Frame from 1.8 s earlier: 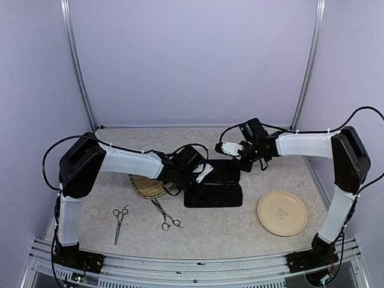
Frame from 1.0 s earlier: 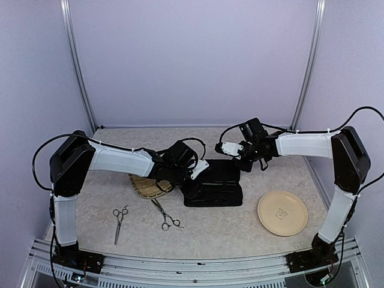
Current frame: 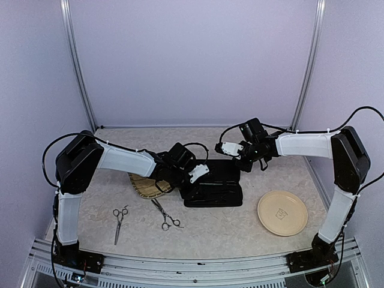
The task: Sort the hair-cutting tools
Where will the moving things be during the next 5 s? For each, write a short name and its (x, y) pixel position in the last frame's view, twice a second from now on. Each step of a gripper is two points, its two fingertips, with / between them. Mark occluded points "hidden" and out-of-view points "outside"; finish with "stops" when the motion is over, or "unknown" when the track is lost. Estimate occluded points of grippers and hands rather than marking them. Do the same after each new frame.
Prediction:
silver thinning shears: (166, 215) (166, 215) (166, 215) (166, 215) (166, 215) (166, 215) (166, 215) (173, 216) (188, 218) stops
robot's left gripper: (202, 193)/(204, 197) (202, 191)/(205, 195) (201, 189)/(205, 196) (196, 170)/(203, 178) (182, 175)/(190, 184) (164, 213)/(172, 220) (157, 219)/(166, 225) (166, 224)/(174, 230) (194, 224)/(201, 230) (184, 201)/(191, 210) (174, 209)/(179, 219)
robot's right gripper: (232, 163)/(233, 162) (232, 163)/(233, 162) (232, 163)/(233, 162) (232, 166)/(233, 160) (233, 172)/(236, 159) (239, 163)/(248, 142) (238, 165)/(249, 145) (236, 168)/(246, 148) (235, 169)/(244, 150) (236, 164)/(244, 146) (233, 164)/(235, 145)

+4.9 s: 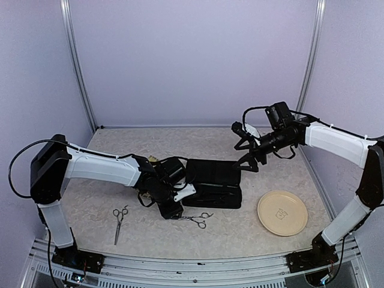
silver thinning shears: (190, 219) (192, 218) (201, 221) (203, 222) (203, 222) (203, 222) (203, 223) (205, 227) (209, 230) stops
robot's left gripper: (175, 208)/(180, 217) (176, 213)/(179, 220) (189, 223)/(190, 228) (190, 220)/(193, 229) (169, 149)/(180, 157) (176, 155)/(187, 164) (175, 154)/(186, 163) (170, 151)/(181, 158) (179, 153)/(188, 156) (180, 157)/(189, 159) (181, 160)/(190, 162)
robot's right gripper: (234, 167)/(236, 148) (236, 129)/(241, 109) (234, 148)/(237, 134) (235, 201)/(234, 190) (224, 228)/(221, 219) (224, 233)/(221, 225) (220, 230)/(219, 226) (221, 229)/(221, 228) (227, 207)/(227, 207) (229, 222)/(228, 218) (229, 234)/(226, 227)

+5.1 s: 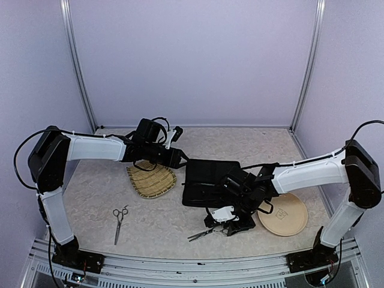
black zip tool case: (212, 184) (212, 184) (212, 184) (212, 184) (212, 184) (212, 185) (212, 184) (212, 184) (214, 186) (221, 190) (226, 192)
silver thinning shears: (211, 230) (211, 230) (213, 232) (218, 224) (223, 201) (237, 174) (238, 169) (238, 169) (237, 171) (238, 172) (243, 176)
robot's left gripper: (181, 160)/(190, 162) (181, 160)/(190, 162) (181, 160)/(190, 162) (181, 160)/(189, 162) (185, 160)/(194, 162) (194, 164)/(201, 166) (195, 146)/(203, 150) (190, 154)/(198, 157) (191, 162)/(196, 164) (196, 172)/(198, 174) (195, 180)/(196, 180)
robot's right gripper: (228, 236)/(225, 228) (225, 237)/(221, 228) (219, 232)/(219, 232) (222, 228)/(222, 227) (231, 195)/(231, 194) (247, 172)/(247, 171) (246, 171)/(246, 170) (246, 170)/(246, 170) (245, 173)/(245, 172) (245, 174)/(245, 173) (252, 177)/(252, 177)

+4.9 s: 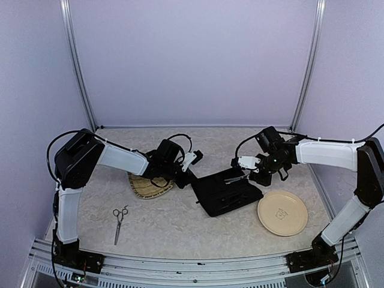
black zip tool case: (226, 191) (226, 192) (226, 191) (226, 191) (226, 191) (226, 191) (226, 191) (225, 192) (222, 194) (219, 196) (219, 198)
silver thinning shears: (242, 177) (244, 173) (241, 168) (241, 170) (236, 173) (228, 174) (219, 176) (216, 178) (215, 180) (214, 182) (214, 184)
robot's right gripper: (251, 178)/(251, 178) (255, 173)/(256, 173) (249, 166)/(249, 166) (248, 169)/(248, 169) (241, 173)/(241, 173) (234, 176)/(234, 175) (226, 175)/(226, 175) (221, 179)/(221, 179) (221, 182)/(221, 182) (219, 187)/(221, 182) (238, 187)/(238, 179)

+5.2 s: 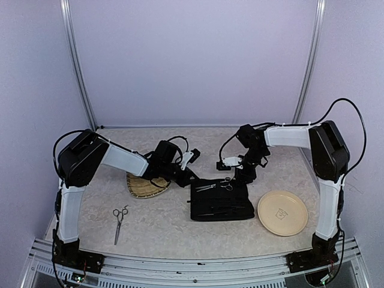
robot's left gripper: (198, 180)/(198, 180) (200, 182)/(200, 182) (200, 182)/(200, 182) (200, 181)/(200, 181) (200, 181)/(200, 181) (200, 181)/(200, 181) (200, 181)/(200, 181) (194, 162)/(200, 164) (161, 175)/(173, 178) (117, 212)/(136, 210) (114, 226)/(127, 222)
robot's right gripper: (237, 187)/(236, 178) (235, 184)/(234, 175) (231, 182)/(229, 174) (233, 184)/(233, 182) (234, 186)/(234, 184) (233, 184)/(233, 181) (233, 184)/(233, 181) (235, 167)/(235, 158) (247, 134)/(260, 119) (245, 143)/(256, 131) (244, 143)/(254, 131)

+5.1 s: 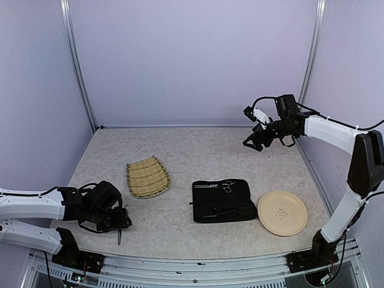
silver straight scissors: (120, 224) hidden (139, 220) (140, 220) (144, 216) (148, 213) (148, 213) (148, 213) (147, 211) (155, 215) (158, 218)
robot's left gripper: (119, 226)/(131, 223) (154, 224)/(167, 224) (143, 208)/(157, 212) (133, 218)/(146, 222) (149, 224)/(160, 229) (158, 216)/(168, 222) (138, 203)/(146, 208) (131, 215)/(138, 219) (133, 218)/(139, 223) (141, 221)/(148, 227) (149, 217)/(156, 225)
robot's right gripper: (244, 143)/(254, 131) (244, 148)/(253, 136) (244, 149)/(252, 137) (244, 149)/(252, 138) (243, 152)/(251, 141) (243, 154)/(250, 143) (242, 154)/(249, 143) (242, 155)/(248, 145) (242, 155)/(247, 146) (241, 157)/(247, 148) (241, 158)/(246, 149)

